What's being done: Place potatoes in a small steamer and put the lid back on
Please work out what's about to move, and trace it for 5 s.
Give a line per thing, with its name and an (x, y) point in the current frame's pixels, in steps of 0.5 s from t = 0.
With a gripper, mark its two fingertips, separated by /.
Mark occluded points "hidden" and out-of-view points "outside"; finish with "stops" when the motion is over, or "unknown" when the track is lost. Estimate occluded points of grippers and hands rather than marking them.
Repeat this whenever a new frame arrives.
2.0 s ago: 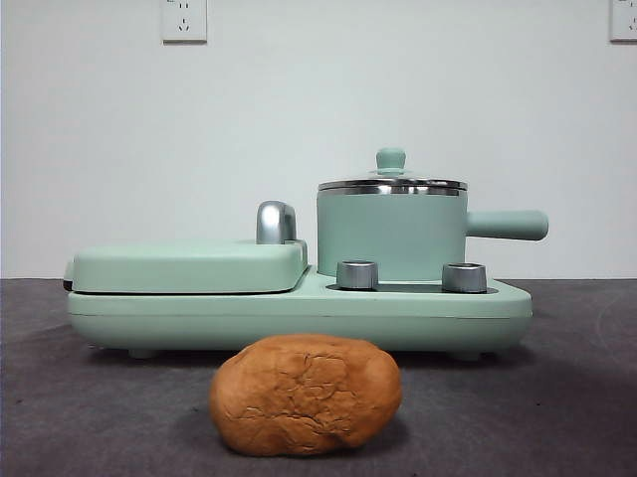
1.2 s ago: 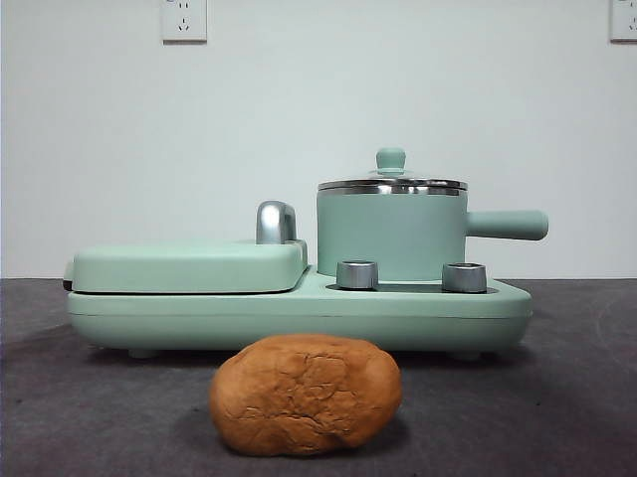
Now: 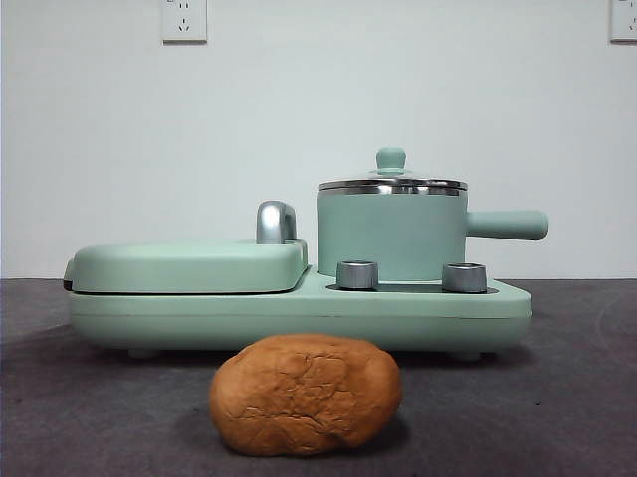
left gripper: outside outside (109, 22)/(130, 7) (214, 64)/(239, 51) (300, 95)/(326, 84) (357, 121)/(384, 112) (384, 152)/(410, 144) (385, 162)/(411, 154) (384, 168)/(409, 160) (392, 166)/(409, 160) (392, 164)/(409, 158)

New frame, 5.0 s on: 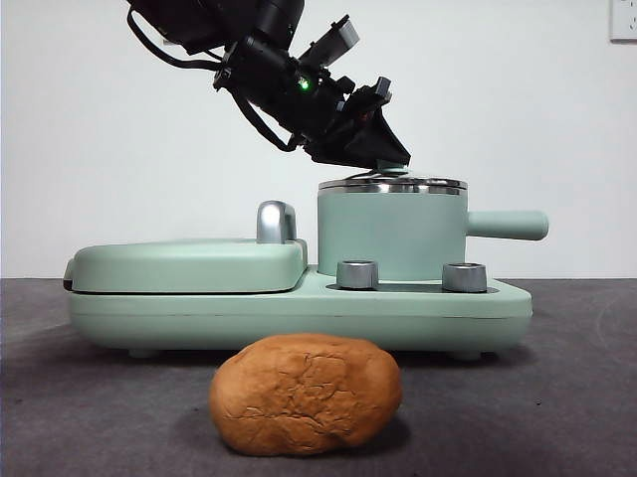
glass lid with green knob: (392, 176) (387, 147) (365, 74) (294, 20) (252, 1) (160, 0) (115, 44) (110, 48) stops
brown potato: (306, 395) (306, 395) (306, 395) (306, 395) (306, 395) (306, 395) (306, 395) (306, 395) (306, 394) (325, 373) (404, 262)
left gripper: (392, 166)/(409, 160) (386, 131)/(403, 124) (363, 56)/(384, 46) outside outside outside outside outside outside outside outside
right gripper: outside outside outside outside outside outside (483, 119)/(503, 139) (357, 253)/(382, 245) (307, 361)/(337, 339) (336, 399)/(369, 373) (408, 279)/(448, 271)

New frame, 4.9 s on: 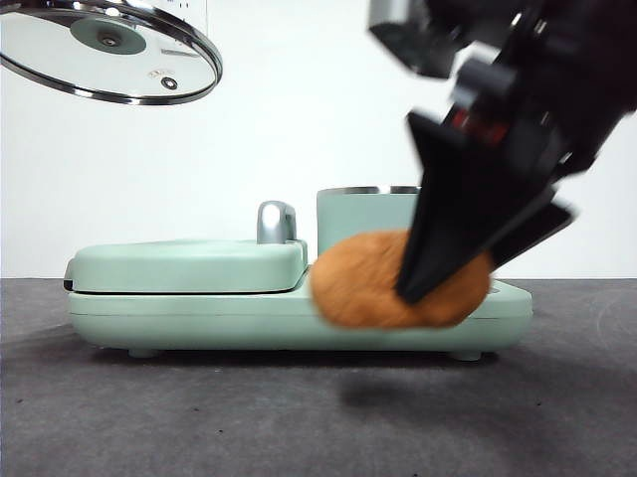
glass lid with green knob: (107, 51) (107, 51) (107, 51) (105, 51) (98, 52) (97, 52) (97, 52) (104, 50) (125, 43) (209, 53) (299, 96)
brown potato: (400, 279) (432, 140) (426, 91) (388, 150) (384, 186) hidden hidden hidden hidden hidden hidden
left gripper: outside outside outside outside outside outside outside outside (134, 18)/(159, 5) (211, 31)/(236, 19) (296, 78)/(319, 67)
right gripper: (405, 297)/(445, 287) (429, 149)/(472, 151) (418, 96)/(461, 102) (382, 157)/(420, 158) (380, 201)/(416, 199) (381, 221)/(418, 219) (389, 113)/(436, 122) (470, 78)/(524, 91) outside outside outside

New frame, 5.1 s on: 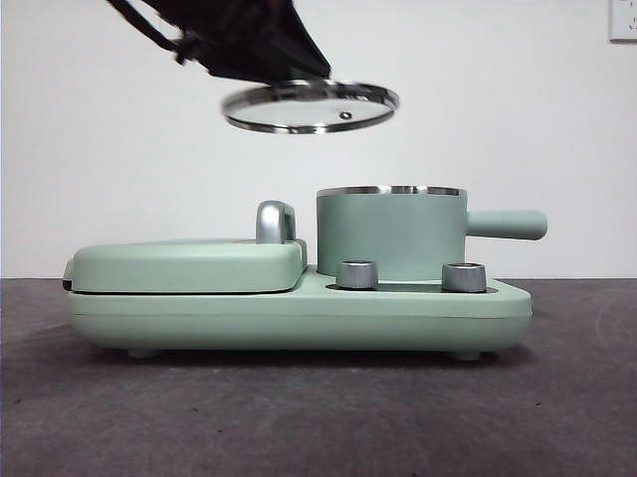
glass lid with green knob: (310, 101) (358, 128) (376, 145) (390, 164) (392, 174) stops
left gripper: (307, 83)/(329, 73) (357, 114)/(376, 104) (375, 131)/(392, 123) (389, 149)/(406, 141) (392, 162)/(409, 155) (391, 166)/(409, 159) (391, 166)/(409, 159) (385, 158)/(413, 151) (379, 153)/(410, 143) (329, 103)/(359, 83) (244, 77)/(275, 52)

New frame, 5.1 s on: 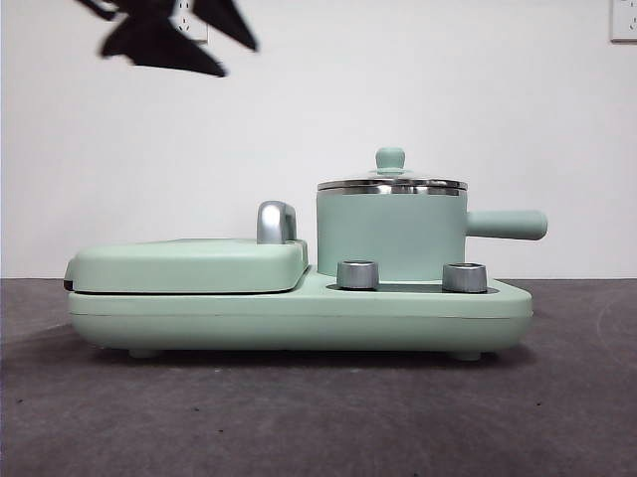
left gripper: (225, 74)/(256, 48) (127, 91)/(161, 60) outside outside outside outside outside outside outside outside outside

